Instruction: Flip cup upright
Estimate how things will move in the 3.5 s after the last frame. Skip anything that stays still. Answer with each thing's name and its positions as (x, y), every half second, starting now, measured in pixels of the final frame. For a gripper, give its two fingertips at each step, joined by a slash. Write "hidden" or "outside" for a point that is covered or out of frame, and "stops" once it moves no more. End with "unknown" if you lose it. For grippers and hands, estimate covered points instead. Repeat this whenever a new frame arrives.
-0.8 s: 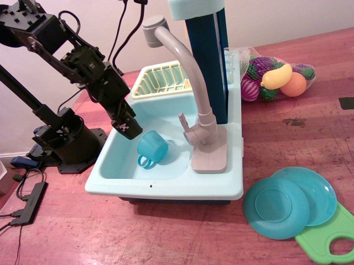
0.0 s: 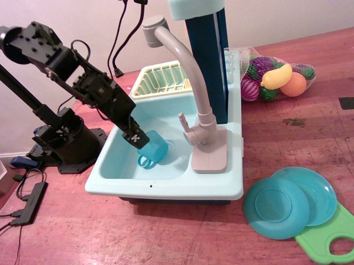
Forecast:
black robot gripper: (144, 145)/(138, 127) (154, 152)/(147, 134) (163, 159)/(156, 141) (167, 157)/(160, 138) (167, 150)/(160, 130) (168, 144)/(160, 123) stops

